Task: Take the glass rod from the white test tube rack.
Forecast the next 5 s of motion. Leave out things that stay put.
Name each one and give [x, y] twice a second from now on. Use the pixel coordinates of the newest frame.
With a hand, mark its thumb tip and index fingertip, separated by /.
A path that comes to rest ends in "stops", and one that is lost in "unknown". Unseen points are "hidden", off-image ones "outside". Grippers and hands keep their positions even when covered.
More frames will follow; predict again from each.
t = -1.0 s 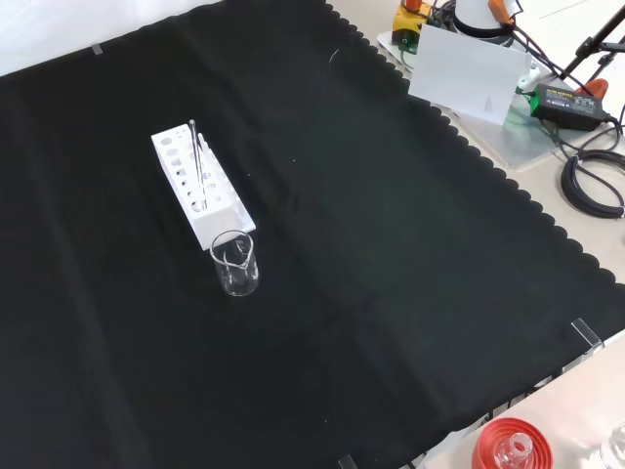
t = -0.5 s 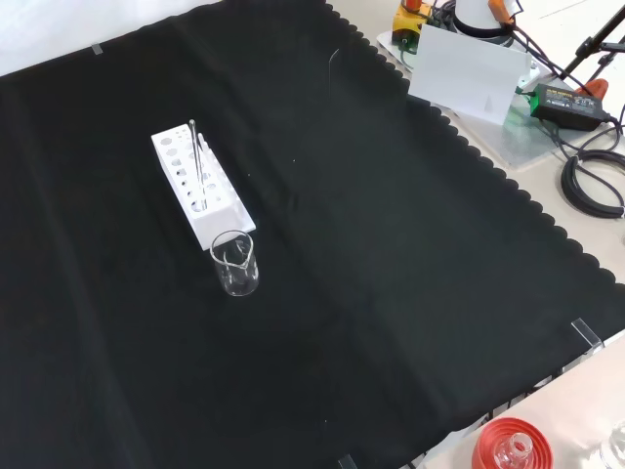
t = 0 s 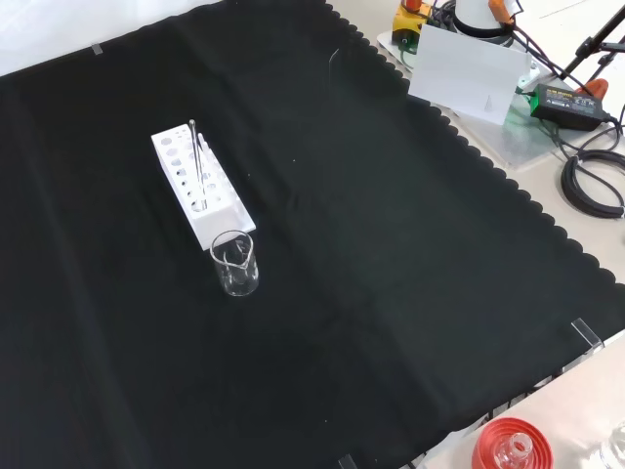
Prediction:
white five-fingered robot hand: outside outside outside outside [212, 33]/[126, 20] [210, 50]/[128, 44] [208, 70]/[131, 71] [211, 93]/[141, 101] [216, 110]/[153, 121] [220, 120]/[163, 134] [225, 131]/[174, 147]

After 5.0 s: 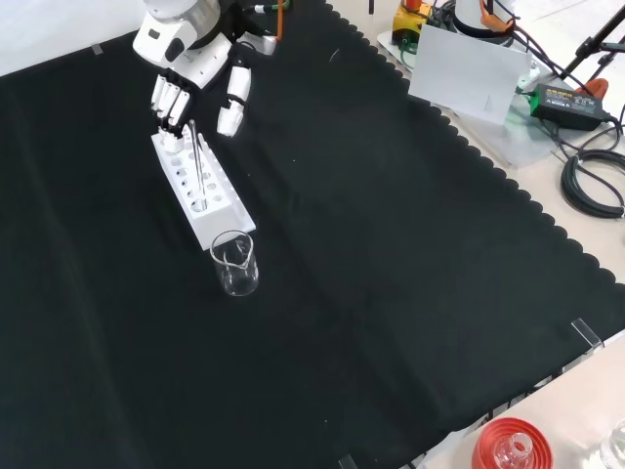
glass rod: [200, 178] [200, 178] [200, 178] [200, 178] [202, 179] [203, 180] [204, 166] [203, 154] [201, 143] [203, 131] [206, 116]
white five-fingered robot hand: [225, 131]/[174, 147] [220, 135]/[175, 150] [216, 138]/[176, 153] [212, 142]/[177, 156] [209, 143]/[184, 152] [206, 143]/[191, 147] [207, 137]/[195, 140] [205, 122]/[193, 125] [204, 107]/[191, 110] [206, 92]/[193, 95] [210, 74]/[197, 77]

